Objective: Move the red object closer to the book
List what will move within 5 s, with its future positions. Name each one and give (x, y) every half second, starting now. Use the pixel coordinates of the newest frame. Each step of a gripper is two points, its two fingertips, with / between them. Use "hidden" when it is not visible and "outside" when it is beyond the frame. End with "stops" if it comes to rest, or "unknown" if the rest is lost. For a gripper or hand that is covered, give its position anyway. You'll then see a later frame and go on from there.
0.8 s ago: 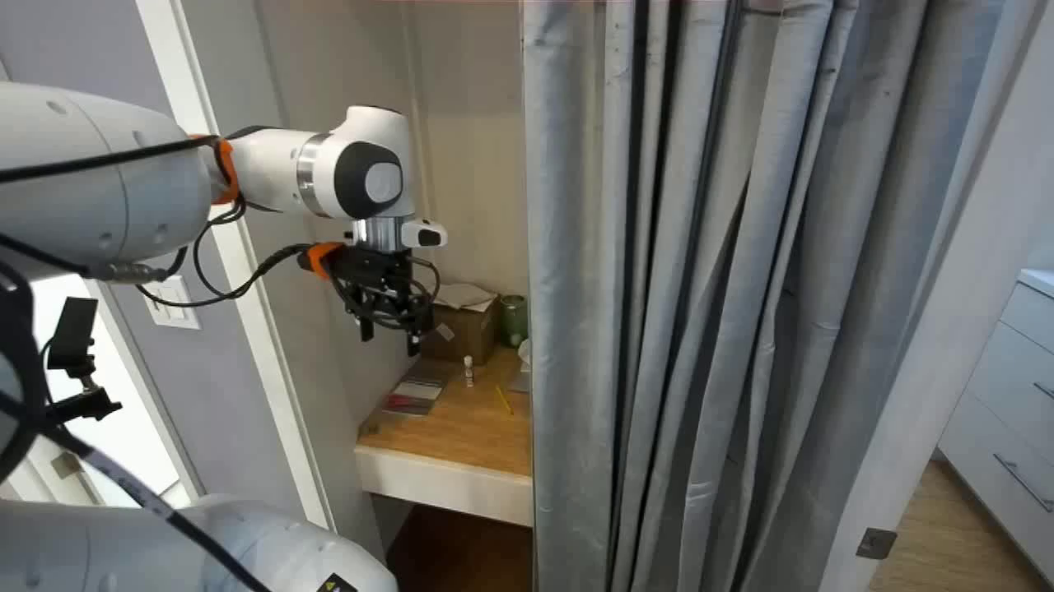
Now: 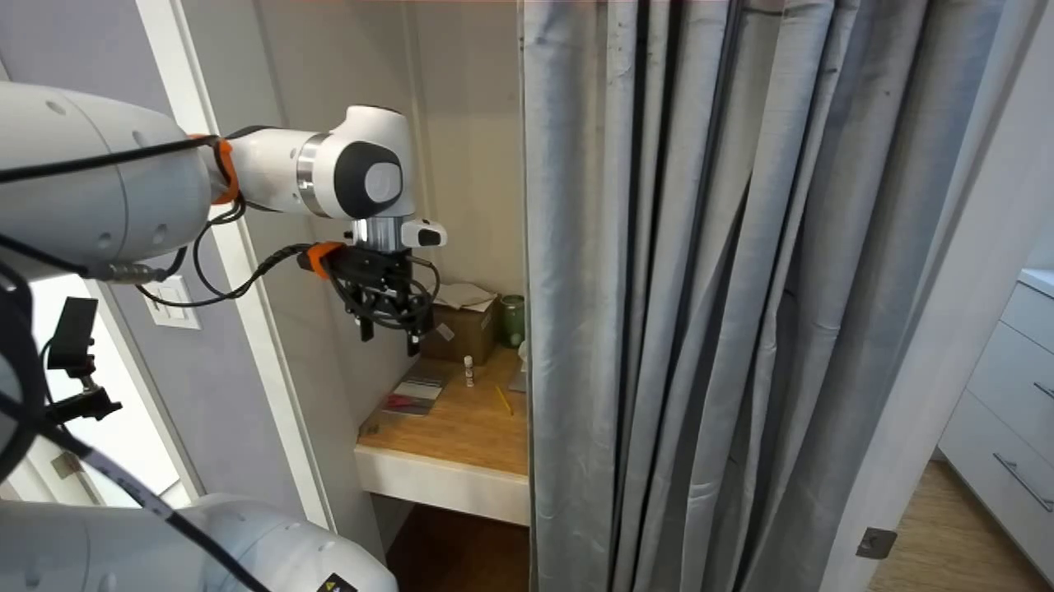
gripper: (415, 353)/(373, 340) (415, 353)/(373, 340) (439, 357)/(402, 340) (484, 373)/(454, 352) (534, 402)/(508, 379) (561, 431)/(536, 408) (562, 430)/(537, 407) (572, 440)/(548, 417) (591, 452)/(569, 428) (598, 452)/(583, 436) (600, 447)/(594, 441)

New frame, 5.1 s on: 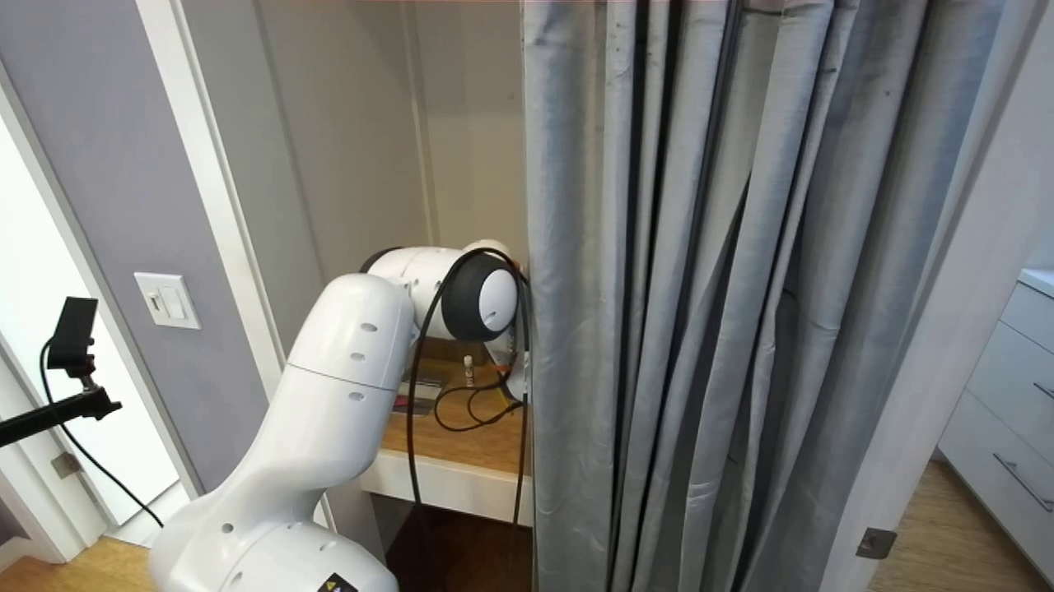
red marker: hidden hidden hidden (496, 419) (495, 419) (482, 417) (456, 413) (432, 410) stops
gripper: (600, 449)/(595, 444) (595, 450)/(590, 445) (557, 424)/(551, 419) (505, 409)/(499, 404) (510, 411)/(504, 406) (491, 410)/(485, 406) (455, 403)/(449, 400) (444, 400)/(437, 397) stops

